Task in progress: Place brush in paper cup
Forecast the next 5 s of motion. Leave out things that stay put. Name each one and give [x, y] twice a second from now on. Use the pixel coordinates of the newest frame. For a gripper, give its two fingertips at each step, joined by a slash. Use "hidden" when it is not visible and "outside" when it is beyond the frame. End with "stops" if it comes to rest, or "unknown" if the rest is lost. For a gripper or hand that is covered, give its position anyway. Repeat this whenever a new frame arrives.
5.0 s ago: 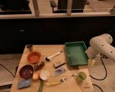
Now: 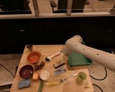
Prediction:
robot's right gripper: [63, 62]/[62, 50] [62, 61]/[61, 50] [60, 60]/[60, 49] [59, 60]/[59, 49] [57, 60]/[58, 49] [56, 60]/[57, 50] [56, 61]/[56, 51] [55, 61]/[56, 52] [56, 62]/[56, 52] [56, 62]/[57, 53] [57, 62]/[57, 53]

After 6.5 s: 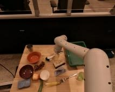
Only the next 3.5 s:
robot's right gripper: [56, 61]/[54, 52] [55, 61]/[53, 52] [55, 61]/[52, 53] [55, 62]/[52, 53] [55, 62]/[52, 53] [55, 62]/[52, 53] [55, 61]/[52, 53] [55, 59]/[53, 55]

